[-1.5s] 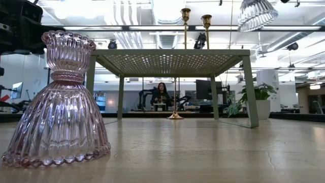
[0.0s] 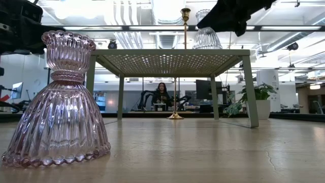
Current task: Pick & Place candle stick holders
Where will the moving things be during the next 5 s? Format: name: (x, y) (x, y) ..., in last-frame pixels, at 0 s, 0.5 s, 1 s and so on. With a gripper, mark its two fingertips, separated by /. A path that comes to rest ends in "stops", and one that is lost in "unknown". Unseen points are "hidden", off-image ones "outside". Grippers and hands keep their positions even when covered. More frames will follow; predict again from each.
clear ribbed glass candle holder: (207, 31) (203, 35) (201, 38) stops
robot's right gripper: (200, 28)/(202, 31) (196, 33)/(198, 36) (196, 38)/(198, 42) (196, 38)/(198, 42) (195, 30)/(201, 39) (242, 24)/(246, 33) (288, 53)/(287, 59) (275, 39)/(275, 39) stops

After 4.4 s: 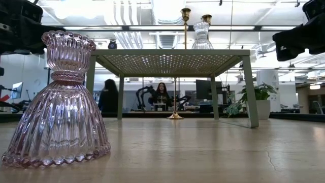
robot's left gripper: (77, 39)/(66, 35) (77, 40)/(66, 35) (80, 27)/(71, 18) (81, 18)/(73, 8) (82, 15)/(77, 5) (109, 11)/(112, 9) (132, 36)/(135, 35) (150, 59)/(152, 59) (154, 70)/(154, 69) (160, 77)/(159, 76) (167, 80)/(167, 78)

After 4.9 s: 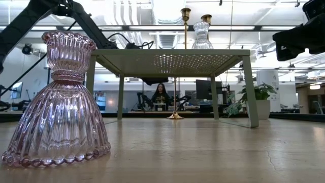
tall brass candlestick holder: (175, 91) (175, 91) (175, 91) (170, 79) (165, 66) (160, 53) (156, 42) (152, 32) (151, 26) (156, 31) (158, 33)
robot's left gripper: (167, 80)/(166, 78) (170, 80)/(170, 78) (177, 84)/(177, 82) (178, 85)/(178, 85) (176, 78)/(177, 77) (163, 46)/(163, 45) (148, 18)/(148, 17) (151, 18)/(151, 18) (155, 15)/(155, 14) (161, 24)/(160, 23) (163, 23)/(162, 23)

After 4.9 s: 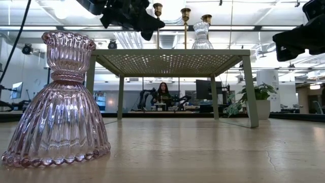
tall brass candlestick holder: (158, 33) (157, 33) (156, 34) (157, 34) (155, 34) (152, 34) (148, 35) stops
robot's left gripper: (163, 24)/(162, 23) (162, 23)/(161, 23) (160, 27)/(160, 27) (160, 27)/(160, 27) (161, 25)/(161, 25) (159, 24)/(159, 24) (153, 28)/(152, 28) (150, 29)/(150, 29) (150, 28)/(149, 27) stops

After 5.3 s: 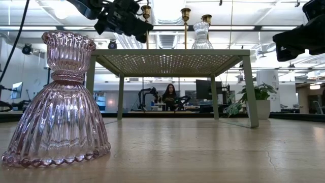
robot's left gripper: (151, 27)/(151, 26) (152, 28)/(151, 28) (152, 28)/(151, 28) (152, 31)/(152, 31) (153, 32)/(152, 31) (154, 37)/(152, 35) (155, 38)/(151, 33) (155, 39)/(150, 32) (143, 42)/(140, 37) (116, 41)/(118, 39) (87, 41)/(91, 39)

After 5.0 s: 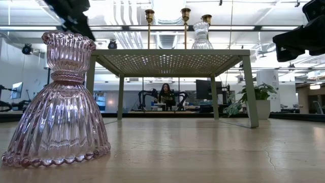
robot's left gripper: (89, 42)/(93, 40) (72, 30)/(69, 18) (42, 35)/(32, 16) (14, 31)/outside (31, 18)/outside (75, 37)/(71, 25) (85, 5)/outside (67, 13)/outside (25, 41)/(1, 21) outside outside

